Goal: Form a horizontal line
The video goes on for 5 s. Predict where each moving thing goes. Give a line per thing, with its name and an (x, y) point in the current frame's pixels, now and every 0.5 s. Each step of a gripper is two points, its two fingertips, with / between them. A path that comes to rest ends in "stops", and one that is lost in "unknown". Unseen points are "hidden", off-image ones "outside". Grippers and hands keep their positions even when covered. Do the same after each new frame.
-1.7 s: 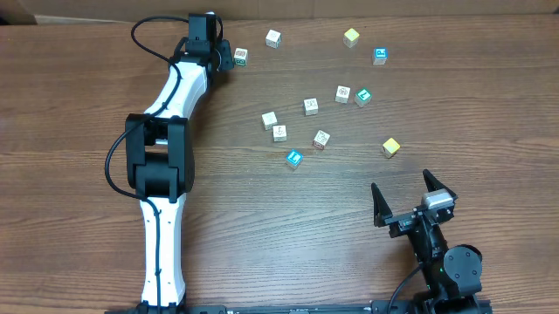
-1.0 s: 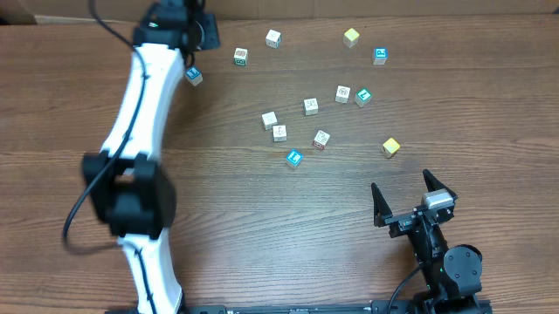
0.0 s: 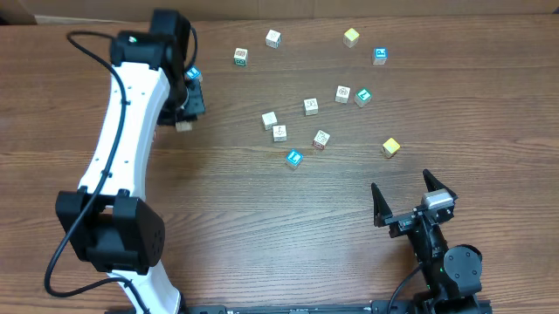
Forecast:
yellow-topped wooden block: (183, 124) hidden hidden hidden hidden (181, 148) hidden hidden hidden hidden hidden
robot's left gripper: (180, 122)/(188, 121) (183, 148)/(190, 147) (177, 140)/(184, 139) (172, 145)/(187, 143) (170, 132)/(183, 130) (188, 157)/(188, 156) (185, 153)/(187, 152) (180, 155)/(183, 155) (175, 152)/(179, 151) (179, 154)/(179, 154) (202, 161)/(202, 161)

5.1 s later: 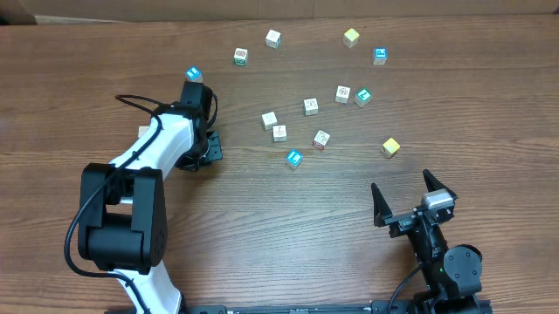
robot's left gripper: (203, 160)/(203, 160) (204, 157)/(204, 157) (205, 157)/(205, 157) (206, 147)/(206, 147) (195, 145)/(195, 145) (189, 139)/(190, 139) (182, 139)/(182, 139) (175, 139)/(175, 139) (185, 154)/(187, 154) (178, 153)/(179, 153) (168, 155)/(169, 155)

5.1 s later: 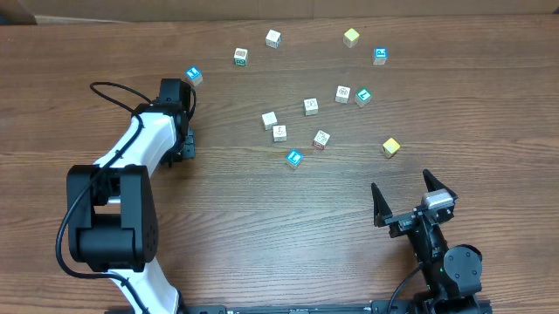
robot's left gripper: (167, 155)/(169, 155) (166, 151)/(168, 151) (162, 148)/(163, 148) (162, 146)/(163, 146) (162, 154)/(163, 154) (162, 148)/(164, 148) (162, 146)/(164, 146) (163, 145)/(163, 145) (163, 148)/(163, 148) (175, 145)/(175, 145) (174, 151)/(174, 151)

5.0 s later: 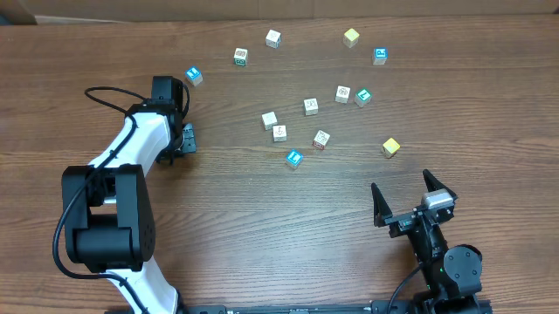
robot's left gripper: (174, 151)/(174, 151) (165, 155)/(165, 155) (157, 156)/(157, 156) (158, 154)/(158, 154) (159, 156)/(159, 156) (157, 151)/(158, 151) (157, 147)/(158, 147) (157, 146)/(157, 146) (162, 155)/(163, 155) (176, 145)/(176, 145) (175, 140)/(175, 140)

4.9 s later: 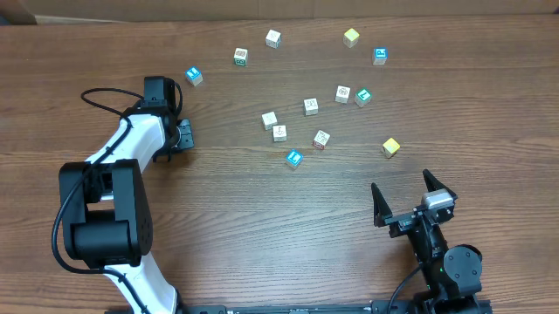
robot's left gripper: (175, 143)/(175, 143) (174, 140)/(177, 139) (174, 139)/(174, 139) (169, 140)/(169, 139) (192, 135)/(196, 134) (198, 128)/(199, 128) (94, 126)/(94, 126) (33, 182)/(35, 179) (24, 220)/(46, 181) stops

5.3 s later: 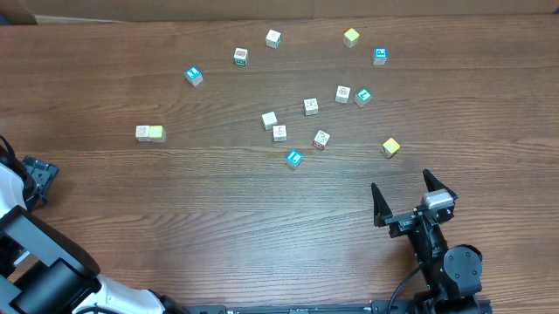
robot's right gripper: (376, 184)/(421, 170) (375, 185)/(417, 173) (402, 154)/(452, 150) (364, 133)/(406, 140) (351, 90)/(395, 101) (345, 68)/(374, 75) (320, 76)/(365, 85) (323, 75)/(369, 84) (323, 75)/(369, 84) (323, 74)/(368, 83) (318, 70)/(322, 71)

